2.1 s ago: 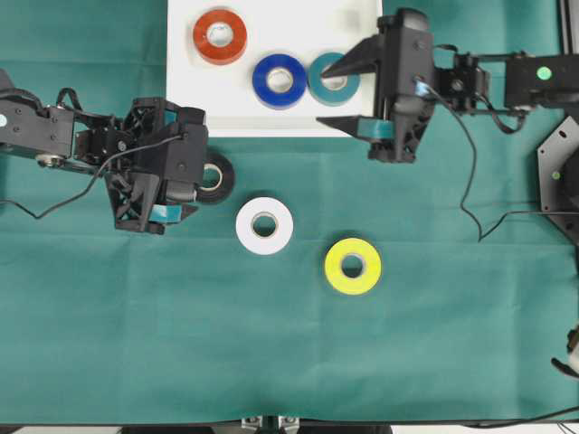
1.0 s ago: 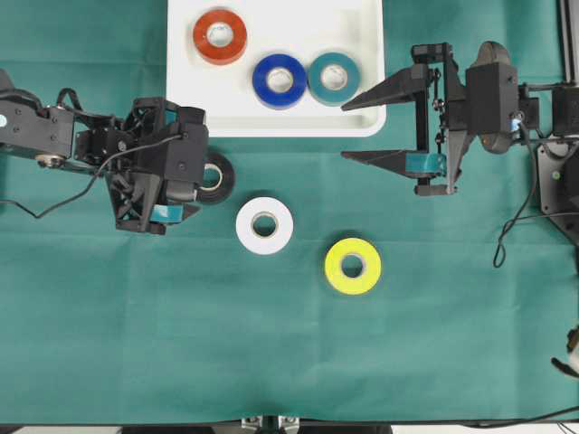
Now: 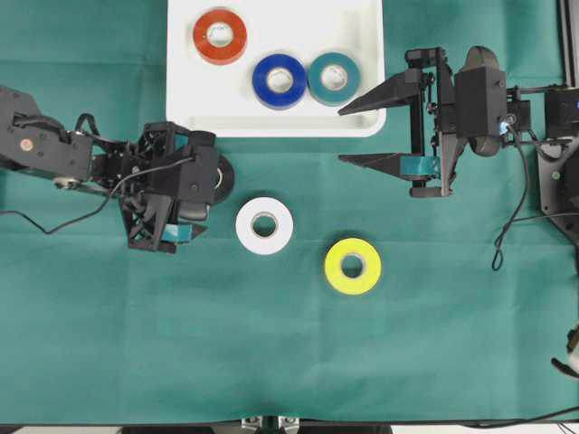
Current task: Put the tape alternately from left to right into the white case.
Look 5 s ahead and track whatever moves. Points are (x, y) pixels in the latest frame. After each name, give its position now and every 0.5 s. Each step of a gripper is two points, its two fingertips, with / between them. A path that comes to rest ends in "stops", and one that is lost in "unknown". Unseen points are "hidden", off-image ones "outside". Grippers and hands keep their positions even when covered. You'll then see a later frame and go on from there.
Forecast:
black tape roll: (211, 177) (211, 177) (209, 176) (209, 176) (209, 176) (204, 176) (204, 176) (202, 187) (205, 152) (208, 115) (211, 78)
robot's left gripper: (215, 180)/(207, 232) (214, 169)/(209, 219) (214, 163)/(210, 213) (212, 163)/(209, 212) (212, 169)/(210, 218) (208, 179)/(206, 216) (207, 195)/(207, 198) (208, 203)/(208, 207) (206, 196)/(206, 200) (217, 153)/(217, 157) (216, 94)/(216, 97)

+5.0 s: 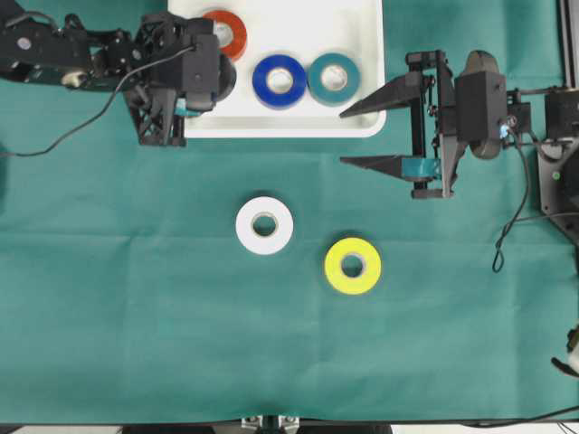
robot's left gripper: (217, 93)/(217, 97) (226, 85)/(226, 89) (226, 84)/(226, 87) (226, 52)/(223, 115) (228, 59)/(223, 122) (204, 87)/(199, 150) (198, 113)/(193, 179) (189, 113)/(184, 182) (189, 118)/(183, 186) (183, 125)/(179, 191) (183, 124)/(179, 191)
robot's right gripper: (348, 163)/(346, 112) (348, 163)/(347, 112) (348, 163)/(346, 112) (348, 163)/(346, 112) (348, 163)/(346, 112) (348, 163)/(346, 112) (348, 163)/(347, 112) (346, 166)/(345, 116) (339, 178)/(336, 129) (328, 204)/(321, 155) (344, 239)/(337, 192)

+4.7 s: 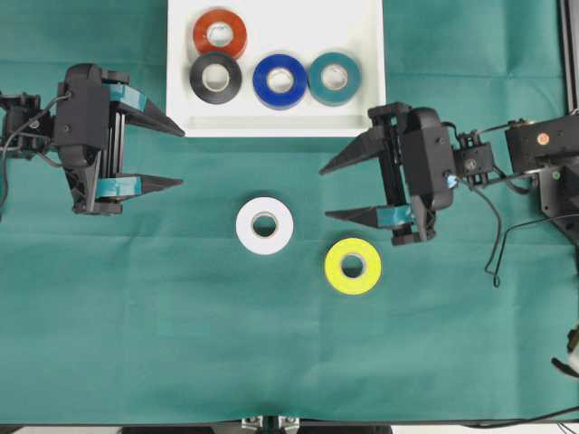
yellow tape roll: (353, 266) (353, 266) (353, 266) (353, 266) (353, 266) (346, 265) (339, 264) (329, 264) (304, 185) (292, 119) (281, 53)
robot's right gripper: (332, 217)/(325, 169) (350, 248)/(343, 202) (348, 262)/(343, 219) (349, 270)/(345, 227) (347, 268)/(345, 227) (340, 257)/(339, 239) (334, 257)/(331, 237) (323, 258)/(317, 237) (298, 173)/(297, 152) (277, 85)/(279, 64) (270, 21)/(275, 3)

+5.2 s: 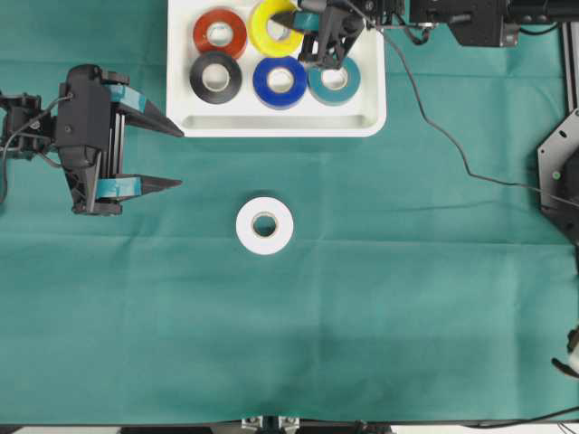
robot's left gripper: (183, 126)/(178, 192) (183, 126)/(178, 192) (183, 125)/(178, 192) (182, 126)/(178, 192) (182, 126)/(178, 192) (182, 126)/(178, 192) (182, 126)/(178, 192) (182, 125)/(178, 192) (193, 136)/(188, 202) (231, 157)/(229, 218) (239, 176)/(242, 235)
robot's right gripper: (274, 15)/outside (283, 15)/outside (279, 25)/outside (274, 34)/outside (277, 45)/outside (280, 101)/(285, 49) (305, 160)/(301, 106) (324, 179)/(318, 126) (325, 182)/(319, 130) (333, 185)/(327, 134) (335, 187)/(328, 135)

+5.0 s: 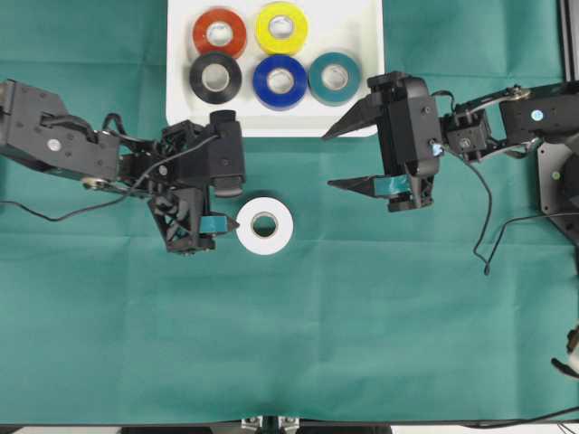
white tape roll: (264, 225) (264, 225) (264, 225) (264, 225) (264, 225) (263, 221) (264, 217) (265, 193) (266, 156) (283, 103) (305, 68)
robot's left gripper: (239, 176)/(241, 234) (256, 181)/(264, 238) (256, 181)/(266, 235) (260, 180)/(272, 233) (264, 197)/(267, 211) (267, 201)/(268, 205) (271, 197)/(272, 201) (262, 193)/(263, 197) (268, 148)/(269, 153) (279, 65)/(280, 69) (309, 41)/(310, 46)
robot's right gripper: (334, 187)/(328, 135) (340, 190)/(333, 139) (343, 196)/(335, 146) stops

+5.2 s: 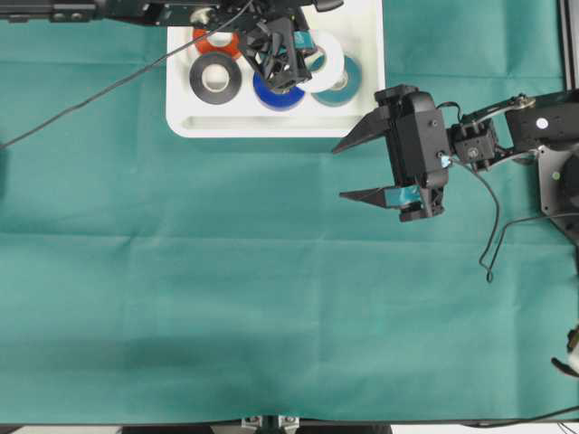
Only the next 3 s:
white tape roll: (314, 61) (325, 55) (327, 53) (326, 52) (333, 42) stops
robot's left gripper: (314, 37)/(315, 42) (329, 32)/(330, 36) (327, 25)/(328, 30) (327, 22)/(330, 38) (321, 5)/(333, 56) (312, 40)/(320, 93) (291, 101)/(291, 155)

